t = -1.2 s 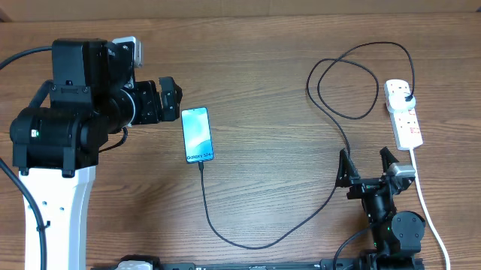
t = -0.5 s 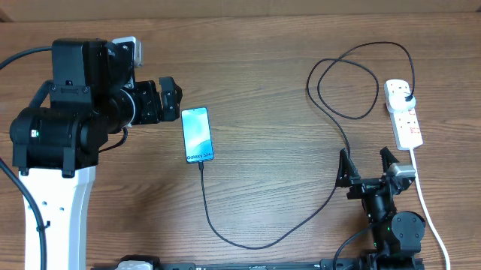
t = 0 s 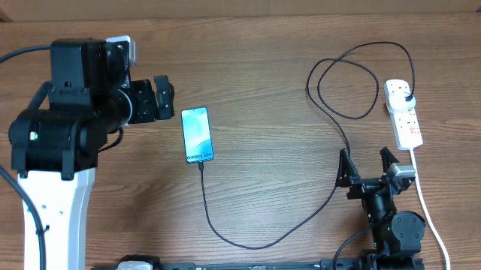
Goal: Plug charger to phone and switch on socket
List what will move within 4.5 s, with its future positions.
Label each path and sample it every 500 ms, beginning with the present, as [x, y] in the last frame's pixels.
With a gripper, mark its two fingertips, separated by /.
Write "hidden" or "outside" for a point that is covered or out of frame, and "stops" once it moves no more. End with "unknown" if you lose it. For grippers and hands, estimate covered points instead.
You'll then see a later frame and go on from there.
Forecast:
robot's left gripper: [124, 95]/[171, 89] [110, 109]/[159, 109] [112, 140]/[158, 140] [123, 152]/[165, 152] [129, 158]/[169, 157] stops

